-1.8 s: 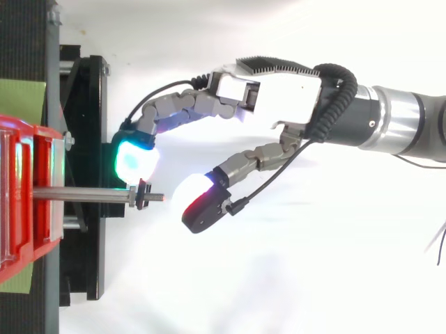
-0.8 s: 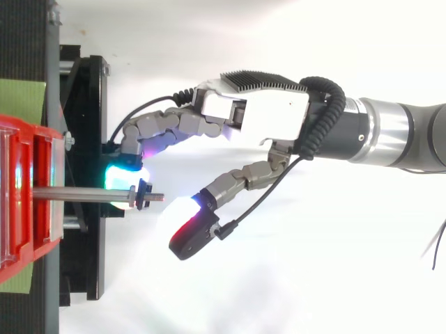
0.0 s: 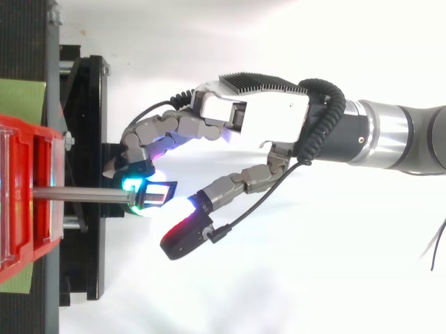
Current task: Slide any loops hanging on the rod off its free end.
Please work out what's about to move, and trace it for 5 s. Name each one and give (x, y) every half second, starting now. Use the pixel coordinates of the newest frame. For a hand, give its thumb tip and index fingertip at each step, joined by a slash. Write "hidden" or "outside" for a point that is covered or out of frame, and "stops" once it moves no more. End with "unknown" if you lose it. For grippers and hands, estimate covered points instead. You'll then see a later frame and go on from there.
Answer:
black rectangular loop: (156, 194) (157, 194) (163, 204) (187, 209) (210, 210) (223, 199) (219, 193) (225, 189) (228, 180) (243, 185) (242, 192)
black rectangular loop: (158, 195) (160, 195) (165, 205) (190, 209) (214, 211) (231, 203) (222, 196) (230, 185) (234, 173) (248, 183) (254, 185)
robot hand: (155, 240)/(146, 215) (154, 237)/(149, 216) (160, 247)/(154, 229) (188, 252)/(183, 232) (212, 253)/(209, 232) (222, 244)/(220, 222) (217, 238)/(221, 224) (219, 234)/(219, 212) (220, 230)/(220, 206) (228, 226)/(225, 200) (234, 223)/(231, 198)

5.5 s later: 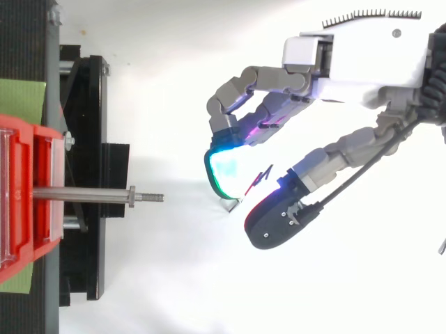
black rectangular loop: (234, 199) (214, 204) stops
black rectangular loop: (258, 183) (266, 184) (261, 179) (259, 172) (257, 176) (225, 202) (217, 209) stops
robot hand: (239, 219)/(237, 198) (241, 214)/(244, 199) (233, 209)/(240, 200) (231, 202)/(239, 199) (235, 208)/(241, 198) (232, 204)/(240, 199) (232, 204)/(242, 199) (234, 200)/(247, 197) (236, 200)/(248, 197) (235, 204)/(245, 200) (232, 205)/(242, 201)

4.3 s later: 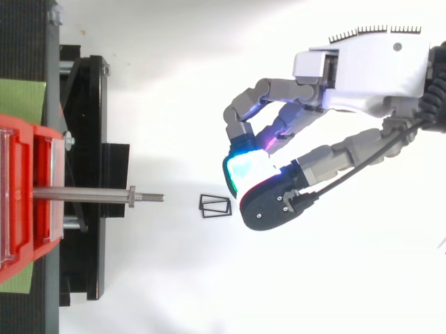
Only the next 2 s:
robot hand: (236, 204)/(247, 200) (233, 205)/(243, 201) (231, 206)/(240, 202) (229, 207)/(236, 203) (229, 207)/(236, 203)

